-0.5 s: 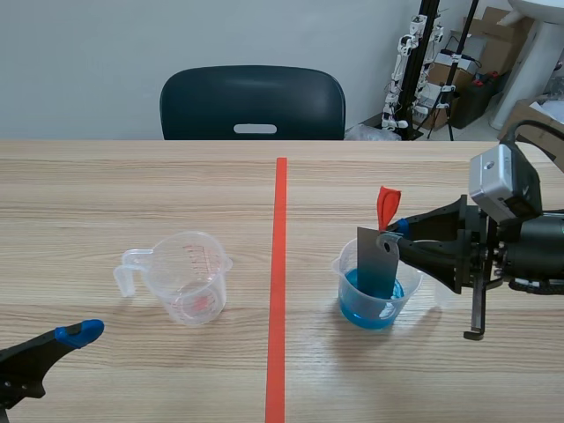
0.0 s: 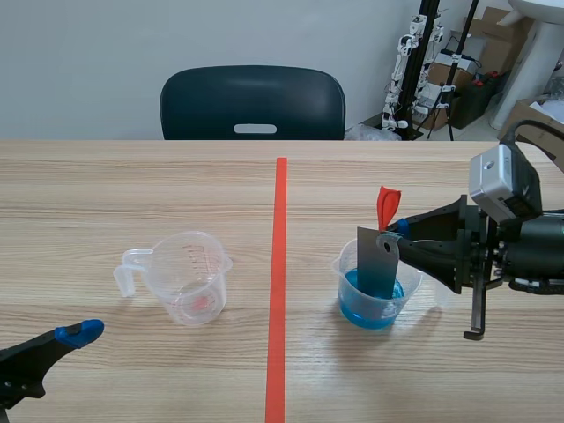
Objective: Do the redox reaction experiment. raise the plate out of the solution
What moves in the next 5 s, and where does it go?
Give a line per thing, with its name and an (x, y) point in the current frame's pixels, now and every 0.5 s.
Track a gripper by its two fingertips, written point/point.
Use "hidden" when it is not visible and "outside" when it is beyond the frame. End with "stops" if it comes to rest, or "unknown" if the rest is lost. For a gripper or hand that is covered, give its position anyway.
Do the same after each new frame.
metal plate with red loop: (377, 264) (378, 265) (380, 266) (392, 237) (405, 208) (407, 183) (406, 160) (405, 137) (415, 135) (424, 133) (426, 132)
robot's left gripper: (99, 338)/outside (99, 338)/outside (99, 338)/outside (82, 372)/outside outside outside (96, 245)/(96, 245) (215, 246)/(215, 246) (262, 221)/(262, 221) (290, 218)/(290, 218) (302, 231)/(302, 231)
robot's right gripper: (388, 232)/(388, 231) (389, 229)/(389, 229) (393, 232)/(393, 232) (406, 207)/(406, 206) (429, 160)/(429, 159) (434, 135)/(434, 134) (440, 90)/(440, 89) (434, 71)/(434, 70) (450, 69)/(450, 69) (456, 63)/(457, 62) (456, 62)/(456, 62)

